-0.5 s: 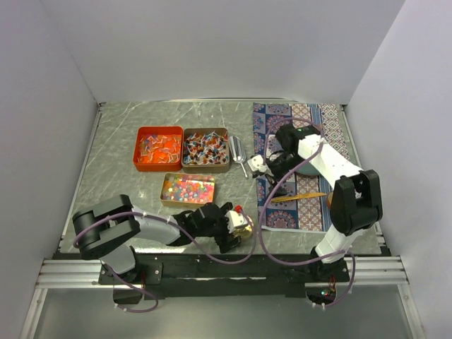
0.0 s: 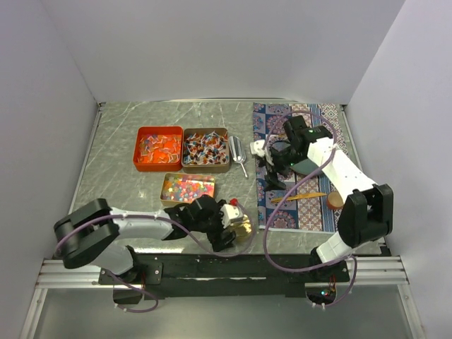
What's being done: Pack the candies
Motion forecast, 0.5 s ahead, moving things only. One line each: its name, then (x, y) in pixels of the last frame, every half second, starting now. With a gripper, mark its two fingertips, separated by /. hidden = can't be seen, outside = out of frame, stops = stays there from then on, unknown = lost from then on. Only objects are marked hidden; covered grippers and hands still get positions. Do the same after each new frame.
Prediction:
robot's left gripper: (227, 223)/(233, 245) (213, 191)/(223, 214)
robot's right gripper: (263, 190)/(259, 168) (272, 157)/(290, 143)

